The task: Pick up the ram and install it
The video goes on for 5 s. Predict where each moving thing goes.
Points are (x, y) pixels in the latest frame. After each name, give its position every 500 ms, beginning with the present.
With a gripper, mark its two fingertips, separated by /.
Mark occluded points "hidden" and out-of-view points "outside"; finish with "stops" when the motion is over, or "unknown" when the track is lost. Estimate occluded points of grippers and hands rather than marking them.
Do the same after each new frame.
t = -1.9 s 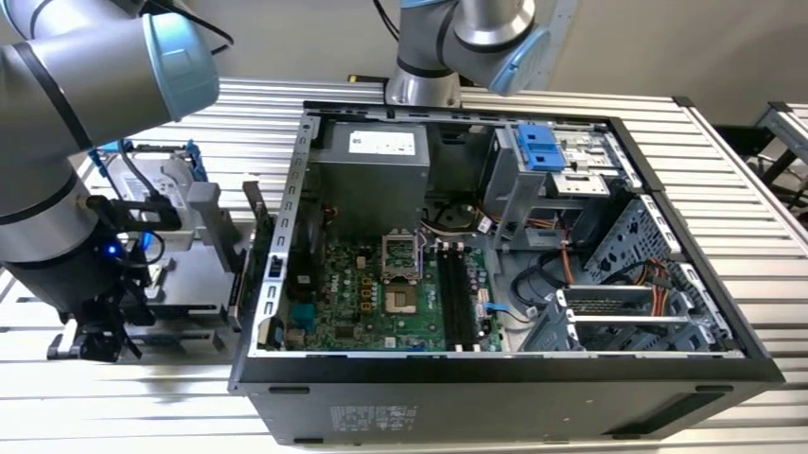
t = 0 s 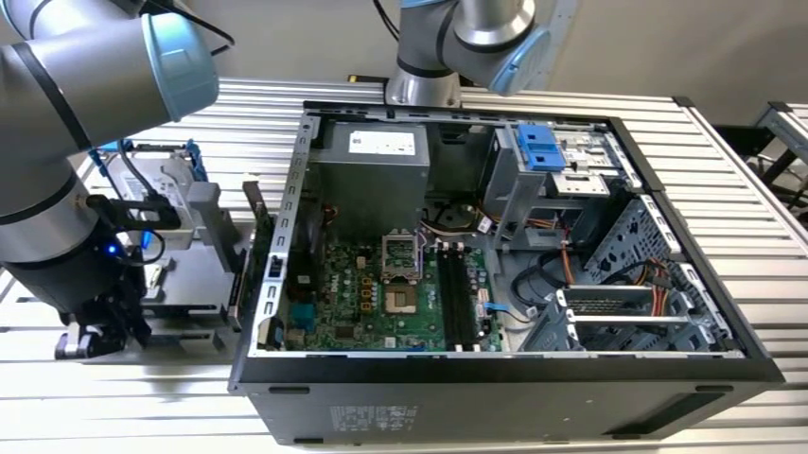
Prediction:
RAM stick: (144, 339) (144, 339) (144, 339) (142, 337) (140, 336) (139, 334) (135, 330) (132, 326) (129, 324) (127, 321) (124, 318)
gripper: (138, 340)/(138, 340) (138, 340)/(138, 340) (138, 340)/(138, 340) (138, 340)/(138, 340) (136, 338)/(136, 338) (134, 335)/(134, 335) (131, 332)/(131, 332) (128, 329)/(128, 329) (126, 326)/(126, 326) stops

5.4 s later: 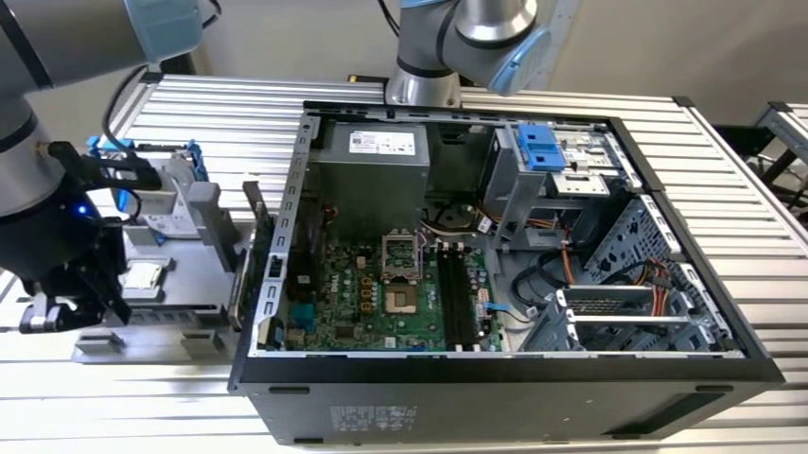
RAM stick: (122, 317) (120, 313) (116, 310) (113, 305) (110, 300) (107, 295) (104, 290) (100, 285) (97, 280) (93, 276) (89, 271)
gripper: (119, 319)/(119, 319) (116, 315)/(116, 315) (112, 311)/(112, 311) (107, 306)/(107, 306) (103, 301)/(103, 301) (98, 295)/(98, 295) (93, 290)/(93, 290) (89, 285)/(89, 285) (85, 281)/(85, 281) (81, 276)/(81, 276) (76, 272)/(76, 272)

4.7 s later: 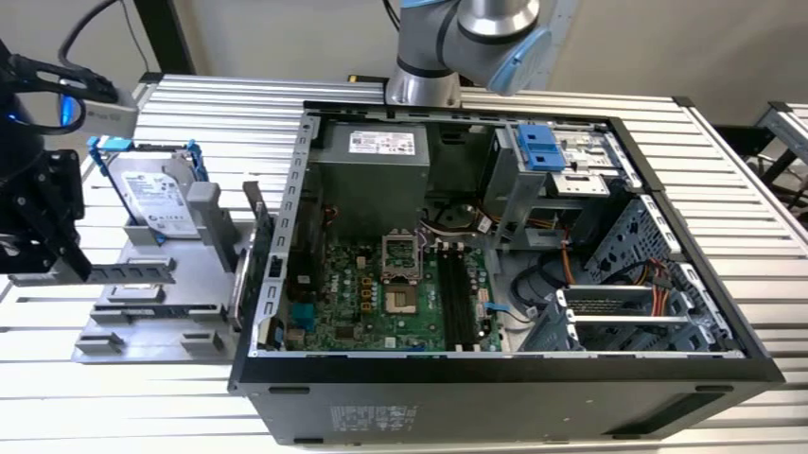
RAM stick: (92, 274) (88, 269) (83, 265) (78, 260) (73, 253) (68, 247) (62, 241) (56, 234) (48, 226) (40, 217) (36, 214)
gripper: (79, 274)/(79, 274) (75, 270)/(75, 270) (70, 265)/(70, 265) (66, 259)/(66, 259) (61, 254)/(61, 254) (55, 248)/(55, 248) (49, 242)/(49, 242) (42, 234)/(42, 234) (35, 225)/(35, 225) (27, 217)/(27, 217) (24, 213)/(24, 213)

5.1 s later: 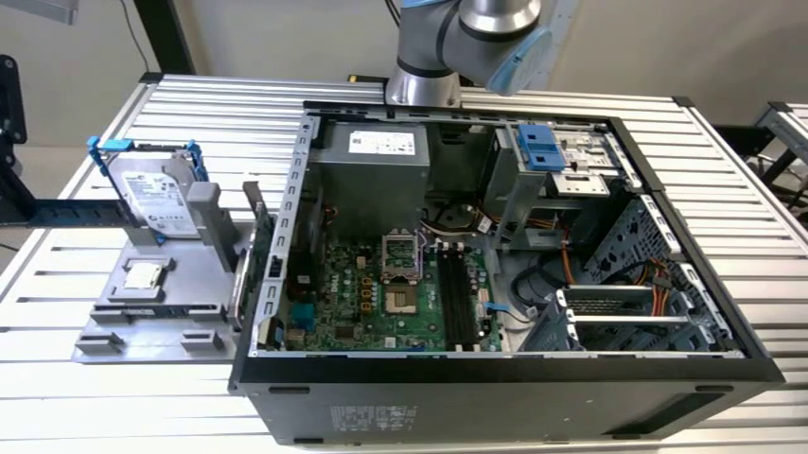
RAM stick: (35, 213) (41, 213) (52, 213) (69, 214) (83, 214) (96, 214) (105, 214) (119, 214) (133, 214) (148, 215) (163, 215)
gripper: (24, 213)/(24, 213) (28, 213)/(28, 213) (43, 214)/(43, 214) (60, 214)/(60, 214) (74, 214)/(74, 214) (86, 214)/(86, 214) (98, 214)/(98, 214) (111, 214)/(111, 214) (125, 215)/(125, 215) (140, 215)/(140, 215) (155, 215)/(155, 215)

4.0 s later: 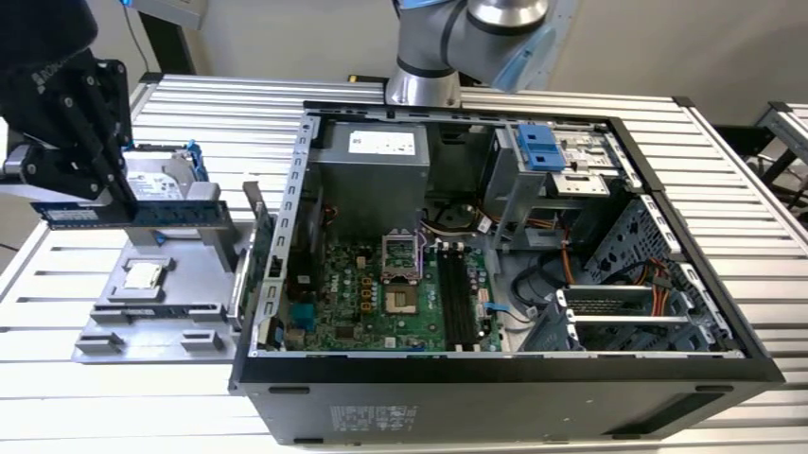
RAM stick: (133, 214) (148, 215) (163, 215) (178, 215) (193, 216) (209, 216) (224, 216) (239, 216) (255, 216) (271, 217) (288, 217)
gripper: (125, 215)/(125, 215) (140, 215)/(140, 215) (155, 215)/(155, 215) (169, 215)/(169, 215) (185, 215)/(185, 215) (200, 216)/(200, 216) (216, 216)/(216, 216) (232, 216)/(232, 216) (248, 216)/(248, 216) (264, 216)/(264, 216) (279, 217)/(279, 217)

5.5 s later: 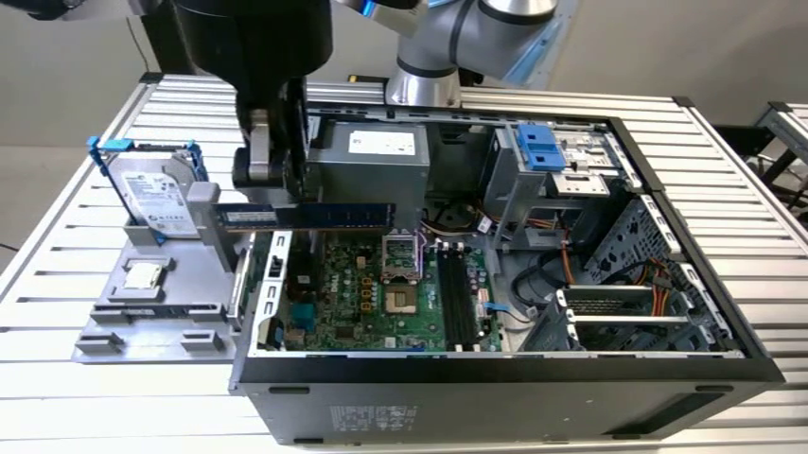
RAM stick: (304, 217) (320, 217) (336, 217) (352, 217) (370, 217) (389, 218) (408, 218) (428, 218) (448, 218) (469, 218) (489, 218)
gripper: (296, 217)/(296, 217) (314, 217)/(314, 217) (332, 217)/(332, 217) (348, 218)/(348, 218) (364, 218)/(364, 218) (382, 218)/(382, 218) (400, 218)/(400, 218) (418, 218)/(418, 218) (437, 219)/(437, 219) (456, 219)/(456, 219) (476, 219)/(476, 219)

